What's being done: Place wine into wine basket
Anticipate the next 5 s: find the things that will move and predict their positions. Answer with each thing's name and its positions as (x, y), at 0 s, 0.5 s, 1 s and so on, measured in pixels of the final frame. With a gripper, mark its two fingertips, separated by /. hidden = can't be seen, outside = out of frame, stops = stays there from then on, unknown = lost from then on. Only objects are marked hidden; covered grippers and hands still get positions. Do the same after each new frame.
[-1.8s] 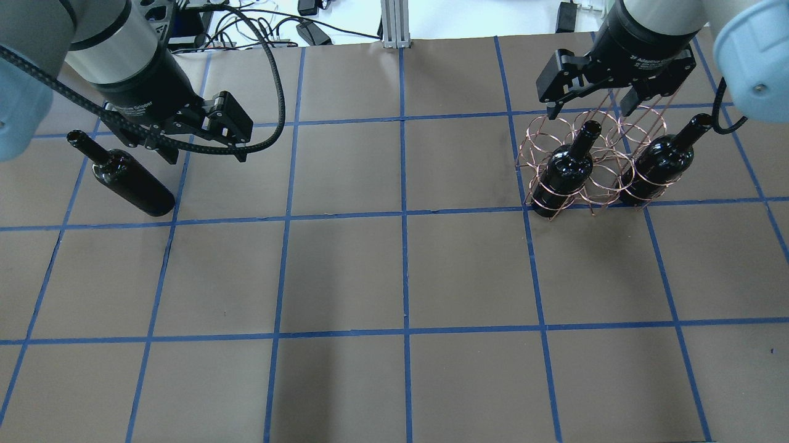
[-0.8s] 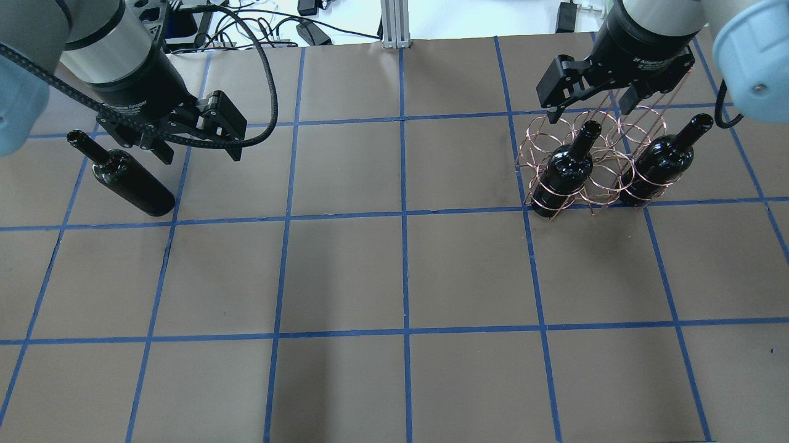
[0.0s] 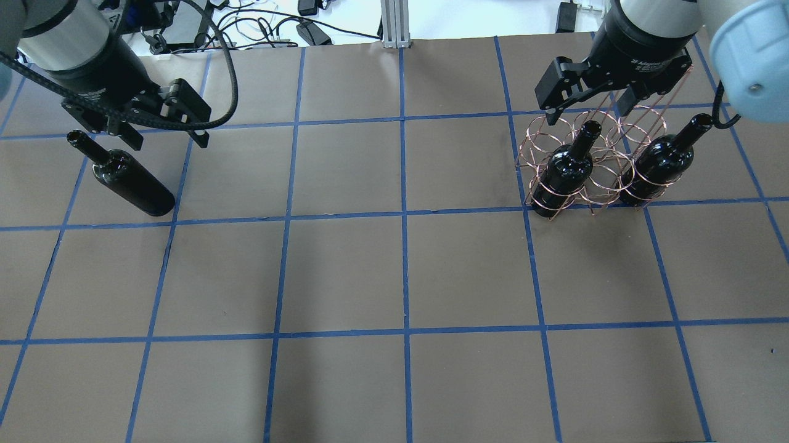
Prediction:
dark wine bottle: (128, 178) (128, 178) (128, 178) (128, 178) (128, 178) (128, 178) (128, 178) (128, 178) (129, 177) (151, 171) (214, 166)
robot's left gripper: (144, 145)/(205, 143) (70, 121)/(126, 122) (35, 110)/(85, 113) (51, 122)/(97, 125) (66, 133)/(105, 135) (75, 141)/(109, 142) (76, 145)/(108, 147) (81, 149)/(105, 150) (87, 153)/(102, 153) (103, 141)/(119, 142) (179, 135)/(197, 135)
robot's right gripper: (551, 119)/(618, 111) (551, 129)/(618, 122) (550, 131)/(617, 124) (549, 132)/(615, 125) (551, 133)/(617, 125) (550, 134)/(615, 126) (549, 135)/(615, 127) stops

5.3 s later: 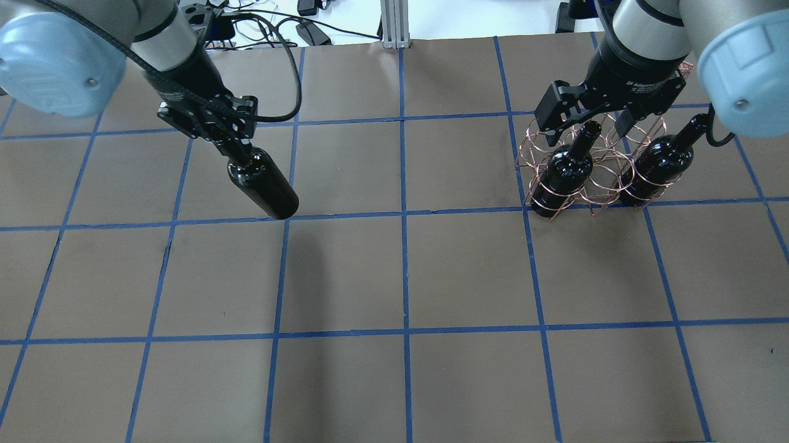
dark wine bottle: (259, 178) (333, 221) (371, 259) (383, 277) (383, 284) stops
robot's left gripper: (231, 152)/(250, 152) (313, 195)/(334, 196) (356, 238)/(376, 240) (366, 253)/(386, 256) (366, 267)/(386, 270) (365, 266)/(387, 269) (338, 232)/(396, 239) (246, 167)/(308, 169) (148, 143)/(208, 140) (83, 146)/(142, 142) (74, 152)/(131, 148)
robot's right gripper: (552, 141)/(617, 132) (552, 141)/(616, 133) (551, 142)/(616, 134) (551, 143)/(616, 135) (551, 143)/(615, 135) (551, 143)/(615, 135) (550, 143)/(614, 135) (521, 157)/(585, 150) (430, 200)/(497, 196) (357, 251)/(421, 250) (344, 267)/(404, 266)

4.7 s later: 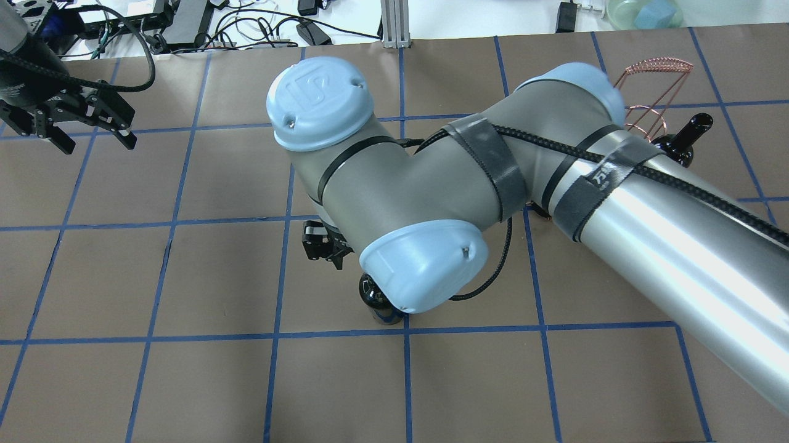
dark wine bottle: (382, 290) (382, 290) (382, 290) (382, 290) (382, 290) (382, 290) (381, 288) (379, 285) (419, 253) (509, 208) (638, 161)
robot's left gripper: (74, 149)/(132, 145) (74, 154)/(132, 150) (76, 155)/(132, 150) (77, 156)/(134, 152) (77, 157)/(134, 152) (79, 157)/(135, 153) (79, 158)/(136, 153) (79, 158)/(135, 154) (79, 158)/(135, 154) (87, 154)/(144, 150) (130, 146)/(191, 142)
robot's right gripper: (344, 262)/(406, 261) (347, 273)/(406, 270) (354, 278)/(410, 272) (352, 273)/(408, 268) (353, 272)/(410, 267) (358, 277)/(405, 273) (364, 280)/(393, 278) (367, 277)/(388, 275) (380, 245)/(402, 245) (497, 176)/(524, 176) (695, 122)/(725, 119)

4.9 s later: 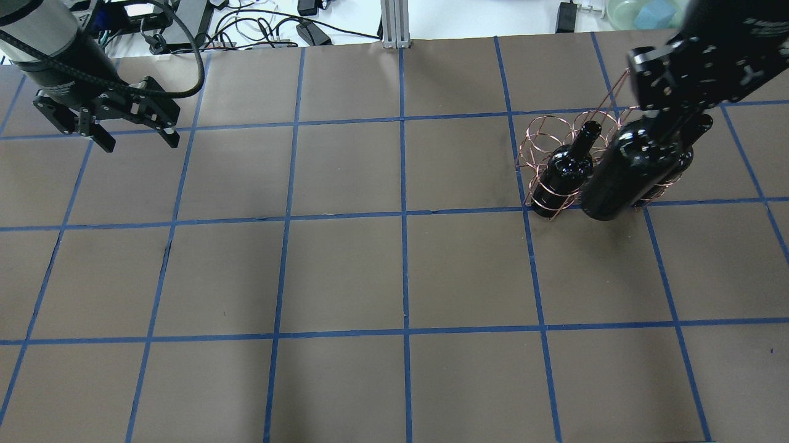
dark wine bottle: (630, 166) (664, 143) (676, 125) (647, 119) (641, 126) (637, 130) (635, 129) (633, 132) (629, 139) (621, 150) (619, 154)
robot's left gripper: (117, 147)/(177, 143) (153, 145)/(216, 143) (152, 150)/(215, 149) (151, 156)/(213, 155) (150, 148)/(212, 146) (144, 147)/(206, 144) (144, 150)/(205, 147) (144, 150)/(206, 147) (152, 160)/(213, 157) (149, 160)/(212, 157) (150, 166)/(212, 164)
robot's right gripper: (651, 129)/(680, 126) (745, 102)/(773, 100) (702, 82)/(728, 81) (670, 81)/(694, 79) (661, 90)/(684, 88) (657, 95)/(680, 93) (655, 94)/(677, 93) (653, 97)/(675, 95) (647, 99)/(668, 97) (636, 110)/(656, 108) (632, 112)/(652, 110)

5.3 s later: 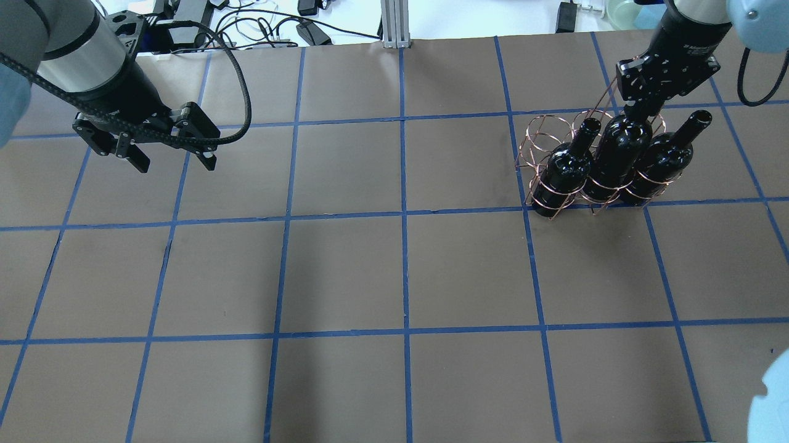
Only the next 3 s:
robot's right gripper: (632, 113)/(652, 111) (630, 115)/(650, 113) (625, 127)/(644, 125) (621, 133)/(640, 131) (615, 125)/(656, 122) (634, 104)/(701, 98) (576, 123)/(652, 118)

